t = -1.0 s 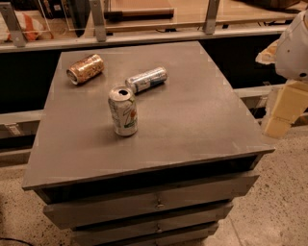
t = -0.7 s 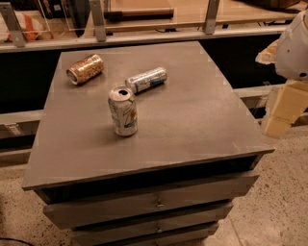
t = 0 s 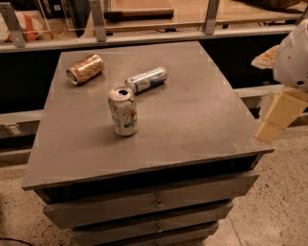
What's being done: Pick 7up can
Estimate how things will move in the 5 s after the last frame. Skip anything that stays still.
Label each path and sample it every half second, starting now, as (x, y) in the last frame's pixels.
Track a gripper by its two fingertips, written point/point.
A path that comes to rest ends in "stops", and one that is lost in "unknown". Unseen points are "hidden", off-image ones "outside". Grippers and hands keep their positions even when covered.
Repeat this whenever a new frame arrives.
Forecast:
robot gripper: (260, 140)/(253, 63) (218, 133)/(221, 68) (175, 126)/(190, 73) (153, 109)/(162, 63) (155, 104)/(159, 55) (162, 106)/(158, 53) (163, 110)/(153, 56) (157, 115)/(143, 61) (139, 123)/(124, 69) (131, 122)/(118, 74) (124, 116)/(116, 79)

